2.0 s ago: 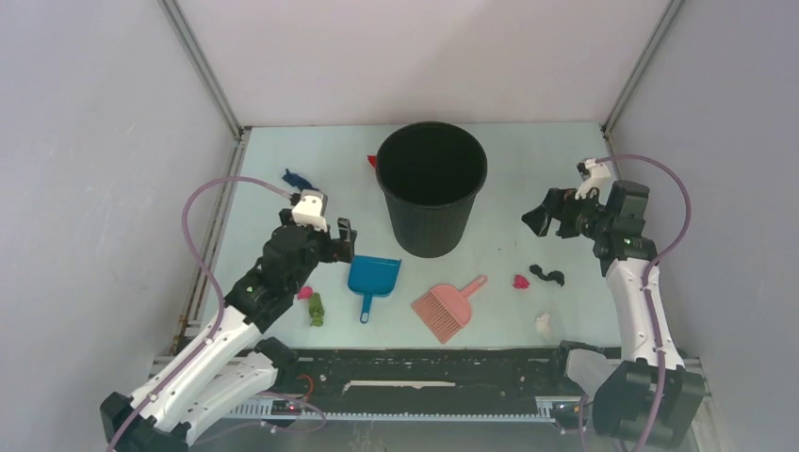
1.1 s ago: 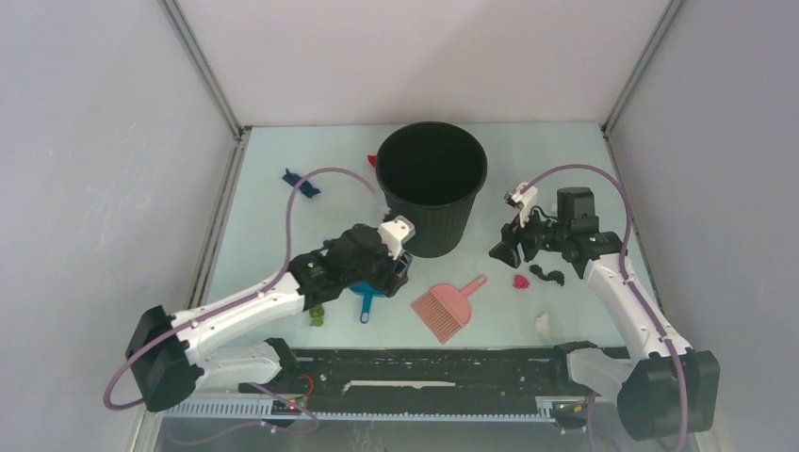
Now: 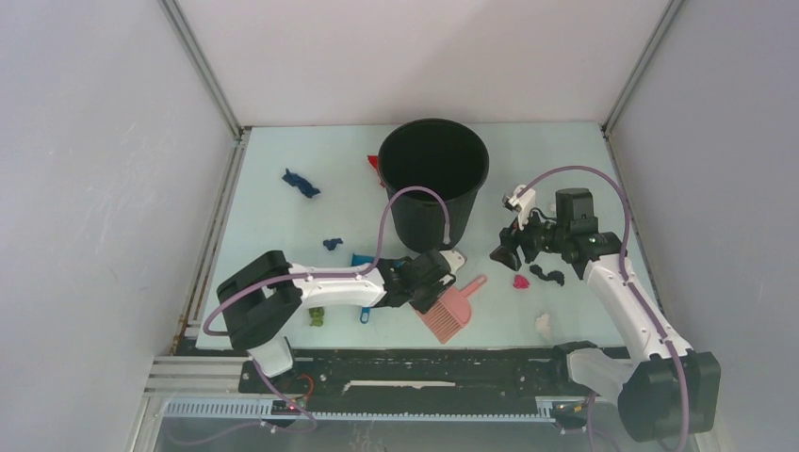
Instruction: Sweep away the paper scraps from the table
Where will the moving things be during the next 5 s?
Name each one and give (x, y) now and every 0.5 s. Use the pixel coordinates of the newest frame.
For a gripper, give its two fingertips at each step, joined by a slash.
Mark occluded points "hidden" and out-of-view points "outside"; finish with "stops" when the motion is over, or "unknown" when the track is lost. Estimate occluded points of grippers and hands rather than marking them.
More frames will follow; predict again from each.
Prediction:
pink hand brush: (446, 308) (446, 308) (449, 308) (449, 312) (433, 295) (432, 301) (432, 301) (436, 298) (438, 312) (444, 302) (452, 305)
robot's left gripper: (423, 293)/(431, 301) (423, 295)/(431, 303) (431, 298)/(431, 298) (434, 299)/(434, 299) (425, 288)/(425, 288) (416, 298)/(416, 298) (420, 295)/(420, 295) (417, 278)/(423, 293) (437, 298)/(440, 313) (442, 291)/(442, 291) (450, 288)/(450, 288)
robot's right gripper: (490, 255)/(503, 237) (490, 256)/(503, 238) (491, 256)/(504, 238) (491, 256)/(504, 240) (491, 258)/(503, 241) (477, 283)/(481, 260) (468, 306)/(467, 283) (474, 304)/(474, 304) (474, 318)/(474, 318) (479, 290)/(479, 274) (480, 278)/(476, 265)

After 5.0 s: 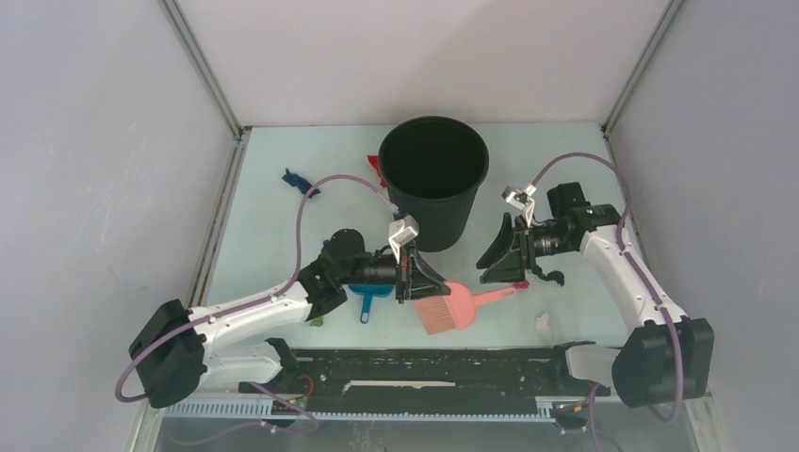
pink hand brush: (452, 306) (452, 294) (452, 293) (452, 293) (454, 290) (474, 260) (474, 260) (474, 258) (474, 258) (481, 260) (576, 211)
blue dustpan: (372, 280) (372, 280) (372, 280) (372, 280) (372, 280) (372, 280) (372, 280) (372, 280) (372, 280) (392, 278) (442, 306)
robot's left gripper: (450, 289)/(450, 289) (447, 275)/(447, 275) (447, 273)/(447, 273) (446, 274)/(446, 274) (444, 267)/(446, 272) (364, 267)/(386, 267) (351, 302)/(373, 304) (359, 303)/(370, 305) (361, 305)/(372, 307) (373, 309)/(376, 311) (407, 323)/(409, 326)
robot's right gripper: (480, 277)/(476, 265) (478, 282)/(476, 275) (477, 281)/(477, 278) (478, 282)/(477, 281) (480, 279)/(480, 278) (502, 256)/(502, 256) (502, 256)/(502, 255) (502, 255)/(503, 255) (502, 255)/(503, 255) (508, 257)/(508, 256) (588, 212)/(590, 211)

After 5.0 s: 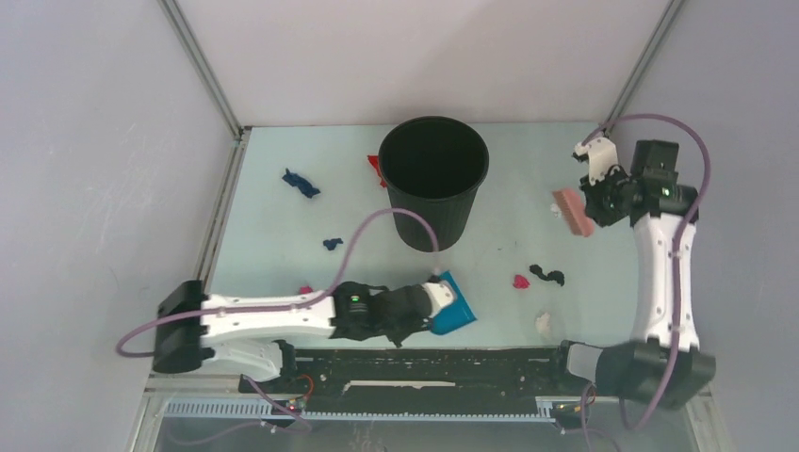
pink hand brush: (578, 210) (601, 186) (571, 207) (549, 225) (509, 240) (489, 267) (576, 242) (568, 257) (512, 273) (538, 265) (558, 307)
blue dustpan: (443, 307) (473, 315) (474, 313) (473, 310) (466, 301) stops
small white paper scrap: (556, 210) (547, 217) (521, 240) (494, 264) (493, 265) (476, 287) (474, 294) (473, 292) (468, 293) hidden hidden
pink paper scrap: (521, 282) (521, 282) (521, 282) (521, 282) (521, 282) (521, 282) (521, 282) (518, 283) (476, 292) stops
black paper scrap: (547, 275) (547, 275) (547, 275) (547, 275) (547, 275) (547, 275) (547, 275) (543, 276) (484, 290) stops
robot's left gripper: (407, 323)/(409, 326) (443, 320)/(444, 323) (446, 319)/(448, 323) (442, 320)/(444, 323) (436, 312)/(438, 315) stops
robot's right gripper: (590, 211)/(591, 211) (594, 172)/(595, 172) (543, 214)/(544, 213) (554, 224)/(555, 223) (515, 235)/(516, 235) (495, 259)/(496, 259) (590, 239)/(591, 239) (575, 250)/(576, 249) (525, 264)/(526, 264) (555, 254)/(556, 254) (571, 297)/(571, 297)

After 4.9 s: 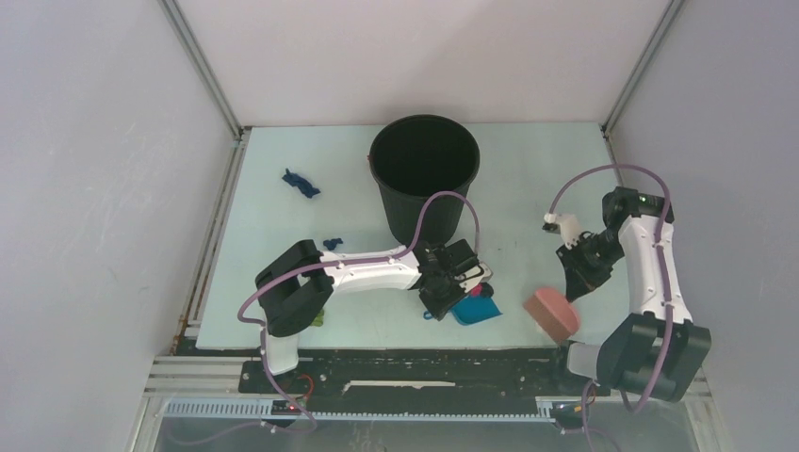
pink hand brush: (556, 311) (575, 278) (622, 277) (577, 283) (535, 289) (543, 272) (498, 257) (483, 276) (481, 278) (491, 263) (497, 262)
white paper scrap: (542, 323) (562, 274) (565, 272) (548, 272) (510, 276) (495, 283) (494, 283) (478, 304) (474, 309) (478, 309) (479, 306)
pink paper scrap: (474, 290) (473, 290) (471, 291) (468, 291) (468, 291) (466, 291) (460, 287) (446, 305) stops
black paper scrap: (486, 290) (484, 290) (482, 291) (480, 291) (479, 291) (477, 291) (471, 287) (461, 305) stops
robot's left gripper: (438, 315)/(440, 317) (437, 316)/(439, 318) (434, 316)/(436, 319) (430, 316)/(432, 318) (431, 316)/(433, 319) (428, 317)/(430, 319) (422, 315)/(424, 317) (422, 315)/(424, 317) (422, 316)/(424, 318) (424, 316)/(426, 319) (412, 316)/(421, 330)
robot's right gripper: (570, 297)/(570, 296) (585, 271)/(586, 270) (629, 274)/(630, 273) (579, 277)/(580, 277) (537, 281)/(538, 280) (551, 262)/(552, 262) (506, 246)/(507, 245) (490, 266)/(491, 265) (488, 269)/(489, 269) (508, 256)/(509, 256) (515, 254)/(516, 254)

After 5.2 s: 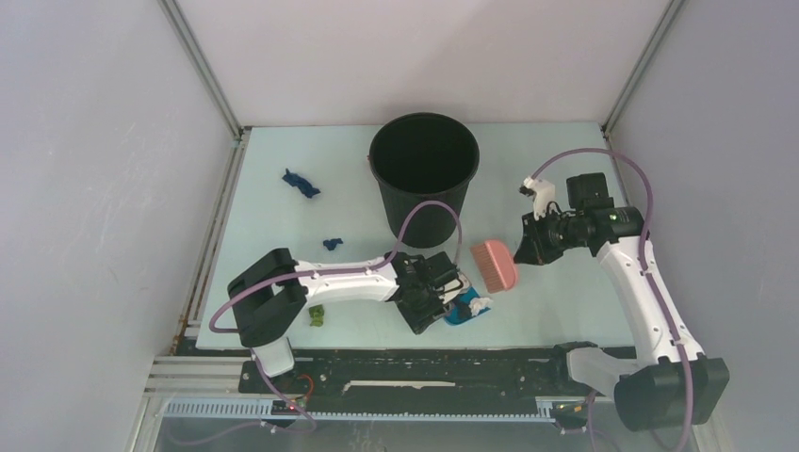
pink hand brush: (498, 263) (515, 255) (533, 247) (546, 241) (541, 247) stops
blue dustpan: (459, 301) (463, 301) (466, 302) (472, 293) (490, 236) (474, 163) (446, 124) (429, 120) (413, 121) (415, 119) (426, 126)
small white paper scrap: (463, 281) (467, 281) (470, 281) (476, 271) (483, 214) (453, 149) (422, 132) (418, 135) hidden hidden hidden
white paper scrap: (479, 305) (479, 308) (478, 311) (481, 304) (501, 247) (487, 173) (458, 121) (436, 110) hidden hidden hidden
pink paper scrap: (449, 306) (452, 305) (454, 305) (459, 296) (474, 242) (457, 176) (435, 138) (421, 139) (407, 145) hidden hidden
black paper scrap: (463, 308) (466, 307) (468, 306) (475, 295) (493, 238) (475, 167) (449, 122) (425, 122) (403, 127) hidden hidden
robot's left gripper: (412, 317)/(421, 332) (417, 323)/(419, 327) (420, 326)/(422, 330) (430, 316)/(432, 319) (445, 266)/(447, 270) (435, 212)/(439, 214) (432, 181)/(436, 182) (433, 177)/(435, 175) (425, 168)/(424, 165) (426, 169)/(424, 166) (434, 175)/(433, 173)
robot's right gripper: (516, 258)/(517, 258) (514, 267)/(514, 267) (513, 265)/(514, 265) (566, 237)/(567, 237) (560, 246)/(561, 247) stops

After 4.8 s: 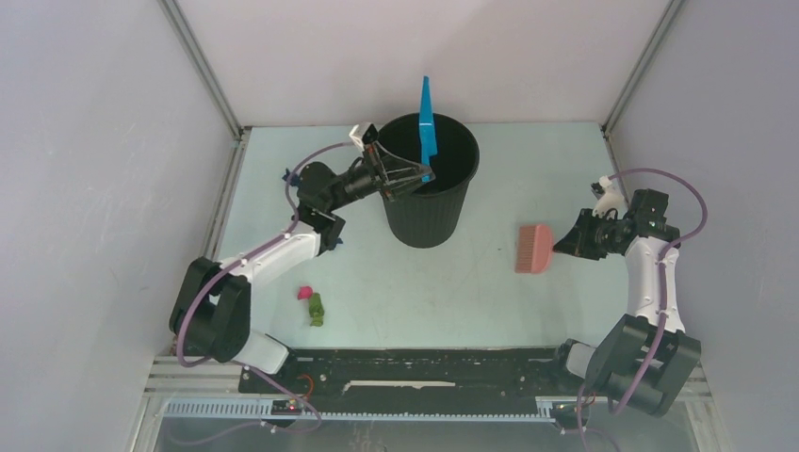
black bin: (423, 176) (423, 176) (423, 176) (423, 176) (423, 176) (428, 176) (451, 177) (518, 171) (551, 167) stops
pink hand brush: (538, 248) (540, 238) (533, 194) (482, 140) (456, 126) (457, 140) (483, 147) (550, 141) (563, 129) (478, 199) (453, 188)
blue dustpan: (427, 126) (421, 150) (413, 228) (423, 272) (426, 293) (425, 295) (423, 292) (421, 290) (418, 291) (418, 291) (407, 288)
robot's left gripper: (433, 173)/(432, 170) (417, 195)/(418, 195) (380, 286)/(383, 288) (386, 318)/(389, 321) (386, 326)/(389, 328) (388, 325)/(391, 327) (388, 324)/(390, 326) (386, 320)/(389, 322) (383, 314)/(391, 320) (385, 315)/(395, 321) (382, 322)/(384, 323)
robot's right gripper: (556, 247)/(557, 247) (555, 247)/(556, 247) (570, 183)/(571, 183) (517, 135)/(517, 134) (450, 141)/(450, 141) (468, 143)/(469, 142) (496, 147)/(497, 147) (577, 145)/(578, 144) (585, 140)/(586, 139) (505, 203)/(506, 203) (468, 189)/(469, 189)

